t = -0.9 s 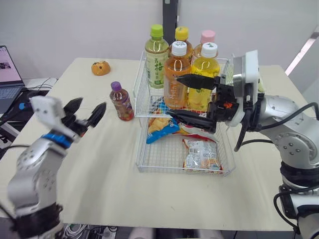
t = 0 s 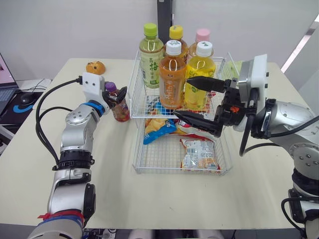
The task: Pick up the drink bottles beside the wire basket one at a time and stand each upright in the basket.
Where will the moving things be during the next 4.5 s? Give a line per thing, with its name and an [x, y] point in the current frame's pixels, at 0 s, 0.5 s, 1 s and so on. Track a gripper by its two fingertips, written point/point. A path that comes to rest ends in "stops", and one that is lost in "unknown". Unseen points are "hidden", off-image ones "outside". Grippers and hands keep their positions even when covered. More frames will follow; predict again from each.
purple-capped iced tea bottle: [118, 104] [111, 105] [103, 71] [117, 47] [134, 57] [143, 77] [146, 75] [149, 75] [153, 76] [155, 76]
left gripper: [104, 87]/[126, 87] [102, 84]/[116, 85] [101, 33]/[109, 34] [124, 0]/[130, 0] [146, 16]/[150, 19] [157, 42]/[159, 51] [157, 33]/[164, 51] [128, 58]/[140, 74] [93, 91]/[110, 104] [72, 112]/[92, 121]
right gripper: [186, 80]/[173, 112] [187, 80]/[174, 112] [187, 80]/[174, 112] [188, 80]/[175, 111] [189, 80]/[175, 111] [189, 81]/[174, 112] [189, 81]/[175, 112] [223, 95]/[208, 121] [266, 113]/[249, 132] [292, 123]/[274, 139]

